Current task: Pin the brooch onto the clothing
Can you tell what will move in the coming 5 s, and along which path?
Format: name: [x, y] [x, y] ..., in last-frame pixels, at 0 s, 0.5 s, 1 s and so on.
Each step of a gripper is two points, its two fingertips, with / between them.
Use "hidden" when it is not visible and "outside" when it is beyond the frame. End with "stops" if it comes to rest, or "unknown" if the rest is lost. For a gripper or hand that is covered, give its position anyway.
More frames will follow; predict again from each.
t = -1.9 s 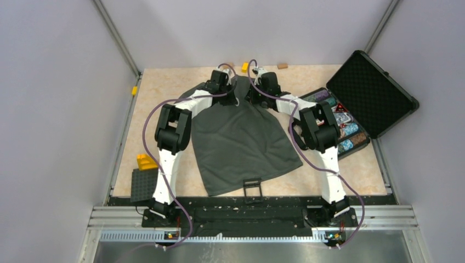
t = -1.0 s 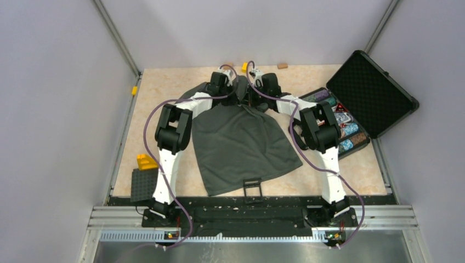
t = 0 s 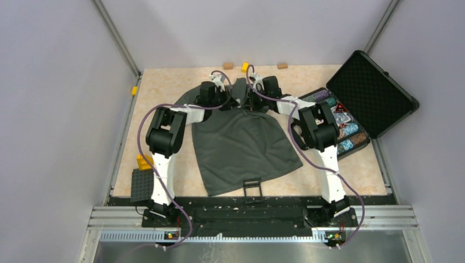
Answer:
small blue brooch with white back: [238, 103] [240, 105] [242, 110] [242, 114] [242, 115] [241, 116] [241, 116] [240, 116] [240, 117] [240, 120] [239, 121]
robot's left gripper: [239, 104]/[239, 104] [240, 106]/[240, 106] [241, 112]/[241, 112] [241, 116]/[241, 116] [241, 119]/[241, 119] [241, 119]/[241, 119] [241, 119]/[241, 119] [240, 120]/[240, 120] [240, 121]/[240, 121] [240, 123]/[240, 123] [239, 125]/[239, 125]
robot's right gripper: [242, 109]/[242, 109] [246, 112]/[248, 112] [250, 112]/[255, 108] [245, 118]/[249, 113] [242, 119]/[245, 116] [242, 121]/[244, 119] [241, 120]/[242, 119] [241, 120]/[241, 120] [240, 121]/[241, 121] stops

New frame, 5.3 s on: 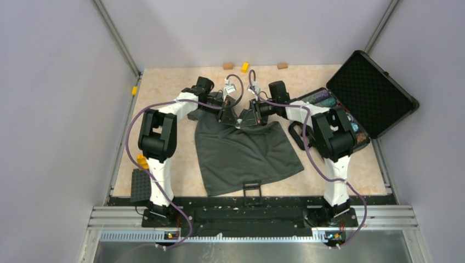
small blue brooch with white back: [239, 121] [240, 120] [241, 119] [240, 124] [237, 132] [237, 133] [238, 133] [238, 133] [241, 126] [248, 113] [254, 101]
robot's left gripper: [239, 125]/[239, 125] [240, 123]/[240, 123] [240, 124]/[240, 124] [239, 123]/[239, 123] [229, 112]/[240, 114] [189, 101]/[205, 95] [183, 113]/[198, 105] [191, 113]/[191, 113] [181, 117]/[181, 117] [174, 117]/[174, 117] [174, 110]/[186, 103]
robot's right gripper: [240, 125]/[240, 125] [241, 123]/[242, 123] [242, 123]/[243, 123] [246, 120]/[248, 118] [251, 110]/[258, 107] [260, 101]/[270, 98] [260, 111]/[270, 110] [264, 111]/[264, 111] [273, 107]/[273, 107] [291, 90]/[291, 90] [281, 88]/[292, 88]

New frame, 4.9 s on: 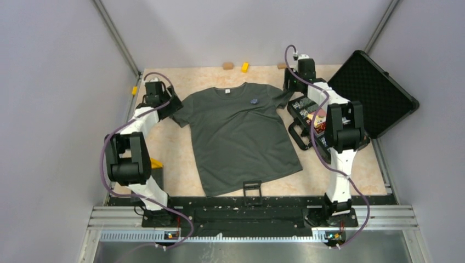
dark grey T-shirt: [238, 136] [238, 136] [238, 136] [237, 134] [235, 130] [232, 127] [231, 126] [231, 126] [231, 127] stops
robot's left gripper: [171, 113]/[183, 105] [200, 107]/[213, 102] [203, 100]/[213, 93] [199, 101]/[208, 93] [195, 95]/[203, 86] [192, 90]/[200, 81] [199, 77]/[211, 72] [208, 129]/[221, 124] [210, 151]/[223, 147] [206, 164]/[219, 158] [200, 166]/[215, 160]
robot's right gripper: [283, 87]/[294, 87] [252, 92]/[262, 89] [249, 96]/[258, 94] [247, 93]/[256, 92] [247, 85]/[256, 86] [243, 84]/[253, 84] [254, 88]/[267, 86] [275, 143]/[286, 142] [286, 163]/[288, 163] [284, 169]/[285, 169] [278, 172]/[292, 172]

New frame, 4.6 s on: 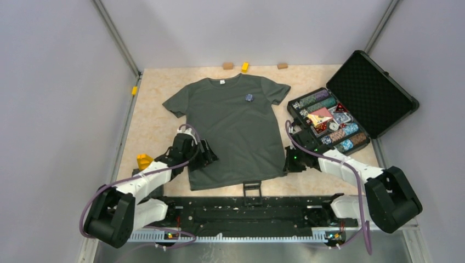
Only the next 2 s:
robot's left gripper: [205, 165]/[218, 159] [199, 163]/[214, 158] [173, 131]/[190, 123] [141, 110]/[164, 103] [140, 121]/[163, 116]
robot's right gripper: [284, 171]/[285, 171] [276, 166]/[293, 167] [292, 131]/[311, 134] [324, 102]/[347, 108] [324, 112]/[346, 118]

